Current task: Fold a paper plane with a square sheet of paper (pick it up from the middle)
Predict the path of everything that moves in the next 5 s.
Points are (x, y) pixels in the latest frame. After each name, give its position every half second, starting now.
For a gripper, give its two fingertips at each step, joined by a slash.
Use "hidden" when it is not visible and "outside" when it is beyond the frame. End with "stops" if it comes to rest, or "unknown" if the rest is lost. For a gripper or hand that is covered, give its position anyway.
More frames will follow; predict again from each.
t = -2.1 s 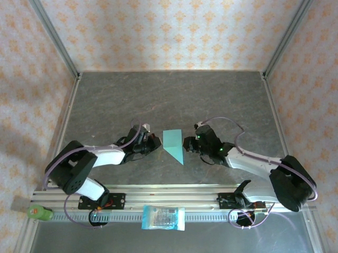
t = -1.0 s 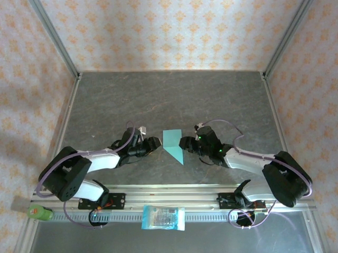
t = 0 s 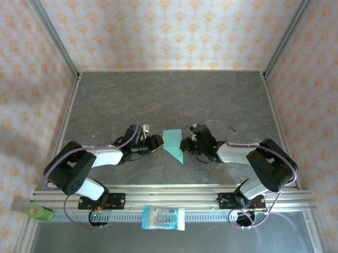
teal folded paper: (173, 143) (173, 142) (173, 141) (172, 139) (172, 138) (173, 139) (175, 138) stops
robot's left gripper: (159, 145)/(164, 142) (161, 144)/(168, 139) (165, 142)/(171, 137) (170, 139)/(173, 136) (167, 132)/(167, 132) (171, 131)/(171, 131) (173, 130)/(174, 130) stops
robot's right gripper: (180, 146)/(180, 146) (180, 144)/(180, 144) (186, 144)/(186, 144) (186, 143)/(186, 143) (192, 139)/(196, 140) (193, 139)/(198, 139) (188, 142)/(193, 142) (182, 148)/(186, 145) (179, 154)/(184, 150) (181, 151)/(185, 148) (181, 150)/(185, 148)

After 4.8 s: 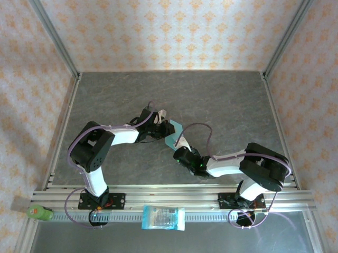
teal folded paper: (175, 137) (175, 137) (173, 138) (169, 138) stops
robot's left gripper: (174, 132)/(176, 131) (174, 132)/(175, 131) (174, 132)/(176, 130) (156, 126)/(165, 121) (151, 129)/(161, 123) (154, 132)/(164, 126) (159, 134)/(166, 129) (163, 132)/(166, 129) stops
robot's right gripper: (181, 150)/(184, 148) (182, 150)/(184, 148) (182, 148)/(182, 148) (179, 148)/(179, 148) stops

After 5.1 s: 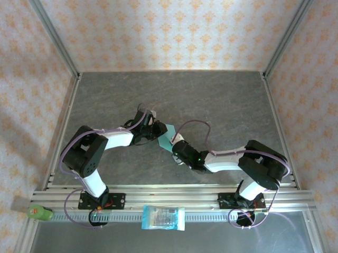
teal folded paper: (167, 139) (167, 139) (163, 141) stops
robot's left gripper: (165, 131)/(167, 130) (165, 131)/(167, 130) (151, 127)/(159, 121) (146, 128)/(154, 122) (151, 133)/(154, 131) (160, 136)/(161, 136) (162, 138)/(163, 138) (162, 140)/(162, 140) stops
robot's right gripper: (176, 149)/(178, 148) (176, 149)/(176, 149) (172, 151)/(172, 151) (170, 152)/(170, 152) (168, 152)/(168, 152) stops

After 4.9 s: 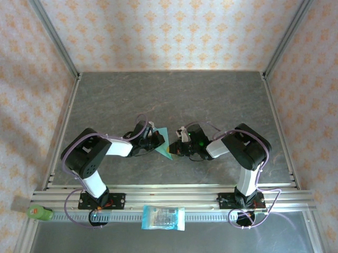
robot's right gripper: (167, 152)/(167, 152) (167, 151)/(168, 152) (169, 156)/(169, 156) (170, 158)/(170, 158) (170, 158)/(170, 158) (171, 159)/(171, 159) (171, 160)/(172, 160) (172, 161)/(172, 161) (172, 160)/(175, 160) (165, 152)/(165, 152) (164, 152)/(164, 152)

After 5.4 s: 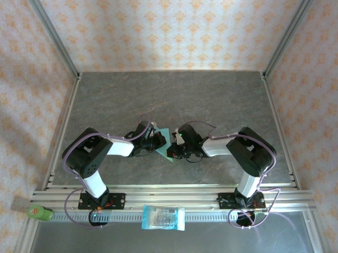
robot's right gripper: (167, 156)/(167, 156) (173, 162)/(173, 162) (168, 153)/(168, 153) (171, 162)/(171, 162) (170, 157)/(170, 157) (163, 150)/(163, 150) (166, 154)/(166, 154) (174, 161)/(174, 161) (165, 151)/(165, 151) (168, 155)/(168, 155) (170, 156)/(170, 156)

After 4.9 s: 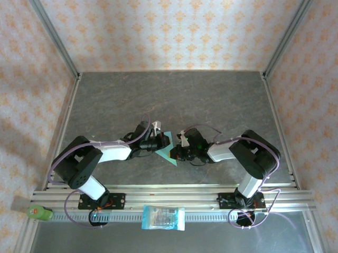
teal folded paper: (165, 147) (166, 147) (166, 147) (166, 147) (164, 144) (161, 139) (161, 139) (161, 140) (164, 142) (166, 145) (166, 146)
robot's left gripper: (170, 141)/(170, 141) (168, 145)/(169, 145) (164, 139)/(164, 139) (163, 136)/(163, 136) (161, 133)/(161, 133) (155, 127)/(155, 127) (155, 127)/(155, 127) (156, 128)/(156, 128) (158, 131)/(159, 131) (158, 130)/(158, 130) (153, 126)/(154, 126)
robot's right gripper: (170, 156)/(170, 156) (170, 157)/(170, 157) (170, 157)/(170, 157) (171, 157)/(171, 157) (171, 157)/(171, 157) (171, 157)/(171, 157) (165, 144)/(165, 144) (162, 144)/(162, 144) (169, 152)/(169, 152) (170, 154)/(170, 154) (170, 156)/(170, 156)

